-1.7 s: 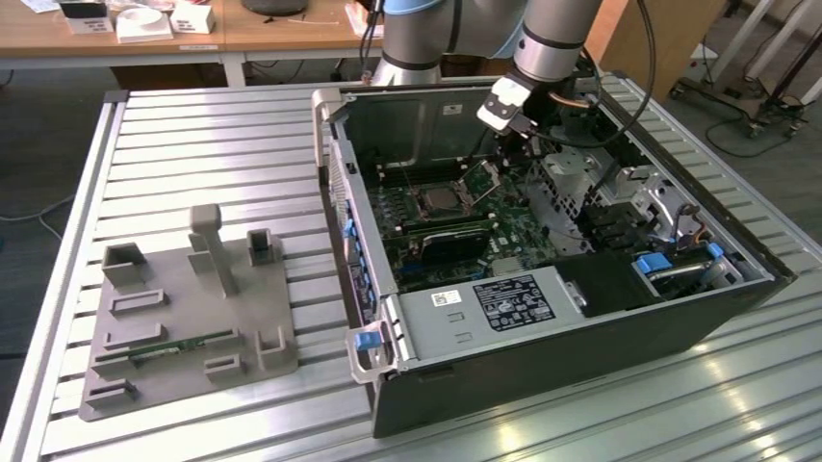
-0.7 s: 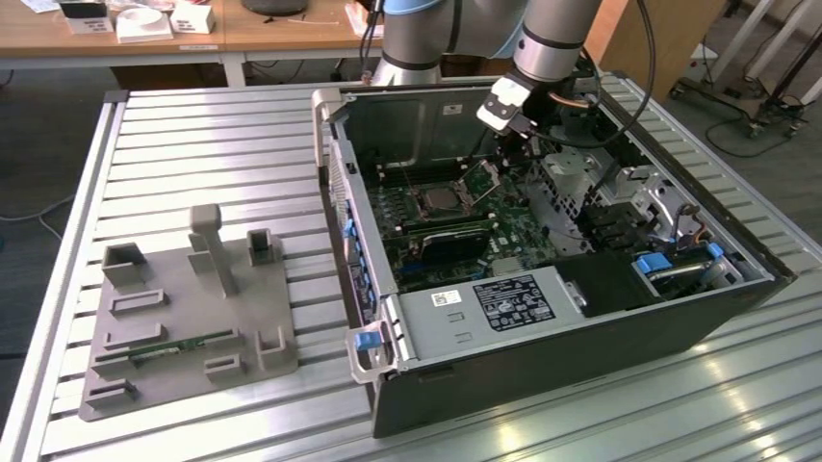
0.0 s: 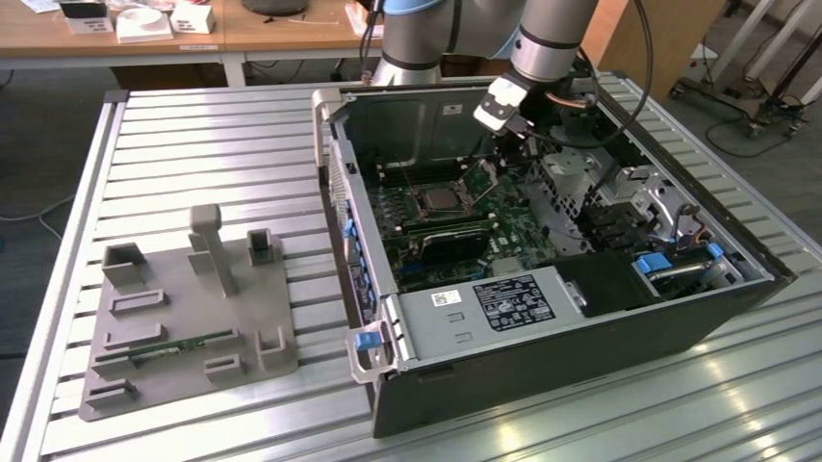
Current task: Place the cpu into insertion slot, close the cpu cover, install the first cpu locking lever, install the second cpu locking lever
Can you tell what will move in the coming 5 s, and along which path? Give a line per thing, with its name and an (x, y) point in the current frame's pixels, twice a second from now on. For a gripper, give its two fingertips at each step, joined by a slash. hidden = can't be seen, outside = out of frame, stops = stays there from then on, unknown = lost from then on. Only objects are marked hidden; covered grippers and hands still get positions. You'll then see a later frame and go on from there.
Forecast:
gripper: (502, 174)/(502, 173) (497, 174)/(497, 174) (492, 175)/(492, 174) (490, 175)/(490, 175) (488, 175)/(488, 175) (487, 175)/(486, 175) (485, 176)/(485, 175) (483, 176)/(483, 176) stops

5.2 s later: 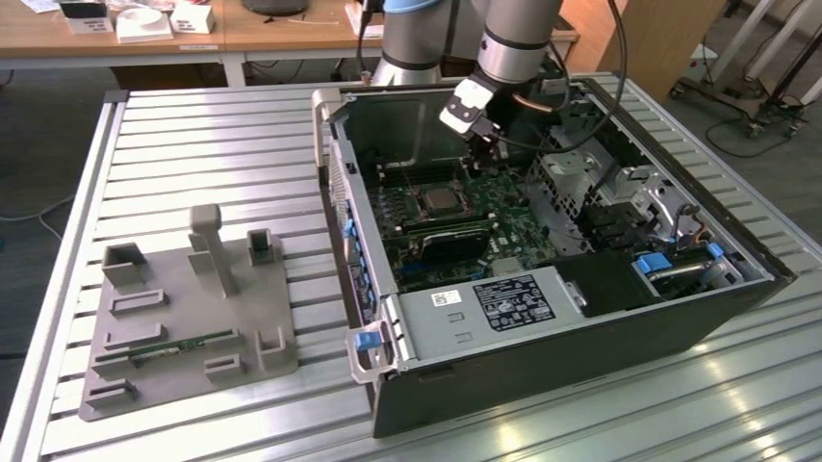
gripper: (476, 177)/(476, 176) (474, 177)/(474, 177) (471, 177)/(471, 177) (468, 178)/(467, 177) (464, 178)/(463, 178) (460, 179)/(460, 178) (456, 179)/(455, 179) stops

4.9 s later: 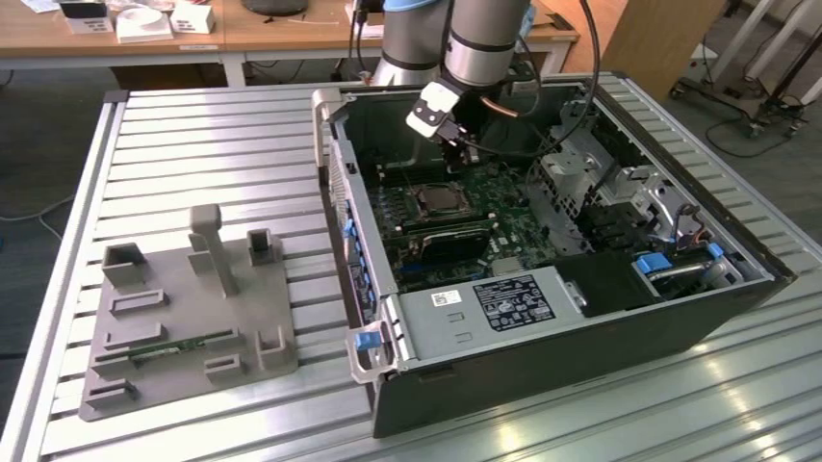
metal CPU socket cover: (450, 180) (446, 182) (444, 185) (442, 190) (441, 194) stops
gripper: (451, 180)/(451, 180) (442, 182)/(442, 182) (437, 185)/(437, 185) (432, 190)/(432, 190) (428, 195)/(428, 195) (427, 199)/(427, 199) (427, 201)/(426, 201) (427, 198)/(427, 198) (429, 197)/(429, 197) (437, 197)/(437, 196) (441, 196)/(440, 196)

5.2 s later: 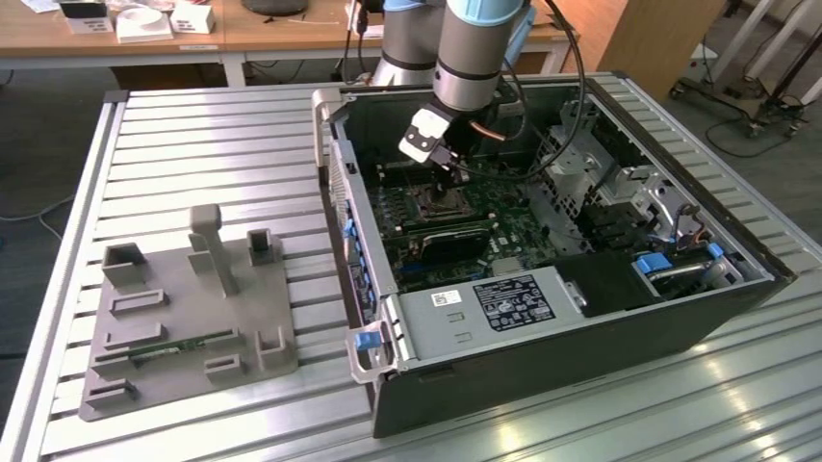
gripper: (441, 196)/(441, 196) (441, 196)/(441, 196) (441, 196)/(441, 196) (441, 196)/(441, 196) (442, 193)/(441, 192) (443, 185)/(443, 185) (445, 178)/(444, 178) stops

